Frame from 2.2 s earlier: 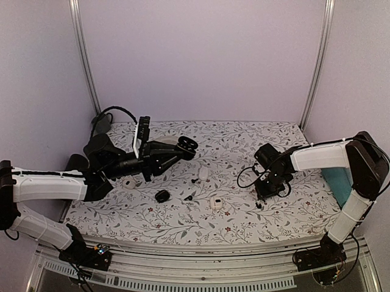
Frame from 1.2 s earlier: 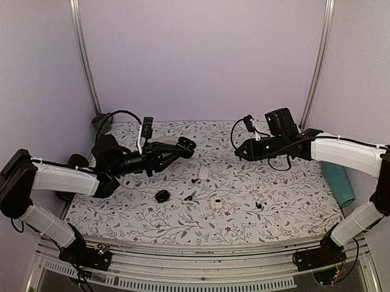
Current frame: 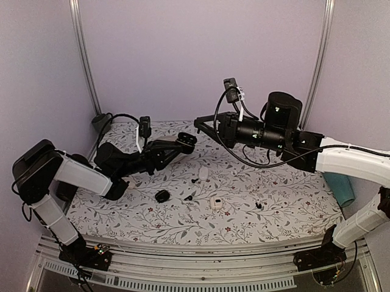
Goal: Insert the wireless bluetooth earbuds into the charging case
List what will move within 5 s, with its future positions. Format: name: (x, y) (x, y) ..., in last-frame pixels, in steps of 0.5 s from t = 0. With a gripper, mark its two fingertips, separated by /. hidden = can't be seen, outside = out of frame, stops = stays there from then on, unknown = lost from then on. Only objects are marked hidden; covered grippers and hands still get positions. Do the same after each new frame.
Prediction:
black charging case: (186, 143) (184, 139) (183, 135) (181, 133) (181, 131) (179, 128) (179, 126) (178, 125) (178, 124) (177, 123) (176, 121)
black earbud: (199, 130) (193, 130) (188, 131) hidden hidden hidden hidden hidden hidden hidden hidden
robot's left gripper: (182, 145)/(181, 148) (181, 143)/(180, 145) (179, 138)/(179, 141) (178, 136)/(177, 139) (178, 134)/(177, 138) (176, 131)/(176, 135) (175, 129)/(175, 132) (175, 128)/(175, 132) (174, 128)/(174, 132) stops
robot's right gripper: (195, 123)/(197, 122) (189, 125)/(191, 124) (186, 127)/(188, 126) (186, 126)/(188, 125) (185, 126)/(188, 124) (183, 126)/(187, 124) (182, 125)/(186, 124) (182, 126)/(186, 124) (182, 126)/(186, 124) (182, 130)/(187, 128) (181, 132)/(188, 130)

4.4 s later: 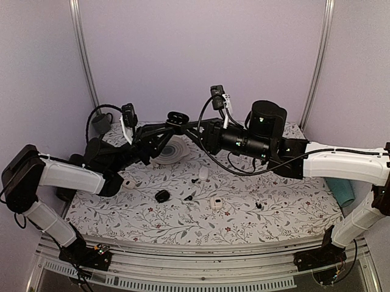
black charging case: (177, 123) (176, 122) (174, 120) (173, 119) (173, 118) (172, 117) (171, 117) (171, 117) (170, 116) (170, 117) (170, 123)
robot's left gripper: (174, 126)/(173, 130) (173, 125)/(173, 129) (171, 123)/(170, 127) (170, 122)/(169, 126) (170, 122)/(169, 125) (167, 120)/(167, 123) (168, 120)/(167, 124) (168, 120)/(167, 124) (168, 120)/(167, 123) (166, 119)/(164, 127) (168, 127)/(167, 135)
robot's right gripper: (182, 128)/(187, 126) (182, 132)/(188, 130) (181, 133)/(187, 129) (177, 134)/(180, 130) (175, 128)/(177, 124) (175, 128)/(177, 125) (174, 121)/(176, 118) (173, 124)/(175, 120) (173, 123)/(174, 121) (174, 125)/(175, 122) (175, 129)/(175, 126)

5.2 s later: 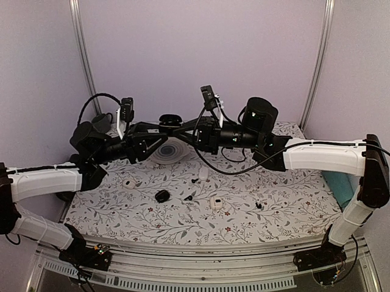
black charging case: (170, 125) (171, 129) (171, 130) (171, 130) (170, 129) (170, 128) (170, 130) (169, 133) stops
robot's left gripper: (168, 129)/(166, 136) (169, 131)/(167, 138) (171, 134)/(169, 140) (171, 134)/(170, 139) (171, 133)/(169, 138) (170, 132)/(169, 136) (170, 133)/(169, 136) (169, 137)/(169, 140) stops
robot's right gripper: (175, 132)/(175, 129) (175, 136)/(176, 133) (175, 136)/(176, 133) (175, 137)/(176, 134) (175, 136)/(176, 133) (175, 135)/(176, 131) (182, 149)/(185, 143) (192, 137)/(198, 131) (184, 123)/(195, 119) (174, 131)/(184, 129) (173, 131)/(183, 131)

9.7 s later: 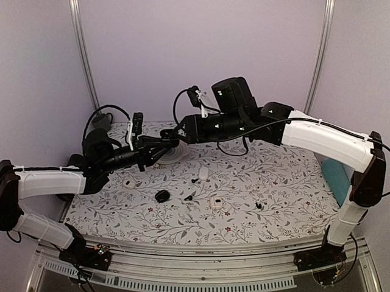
robot's right gripper: (172, 134)/(183, 134) (171, 136)/(181, 135) (168, 133)/(179, 132) (168, 135)/(178, 133) (168, 137)/(177, 135) stops

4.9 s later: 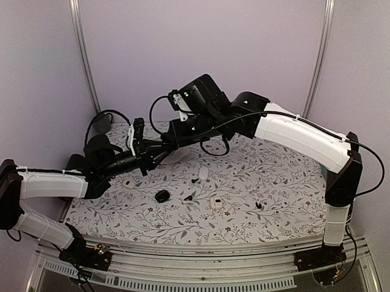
robot's right gripper: (167, 138)/(174, 136) (166, 138)/(175, 136) (169, 136)/(175, 135) (170, 137)/(175, 136) (169, 137)/(174, 136) (171, 138)/(178, 136) (176, 137)/(186, 135) (191, 133)/(201, 133) (223, 147)/(236, 149) (252, 191)/(263, 194) (254, 202)/(264, 205)

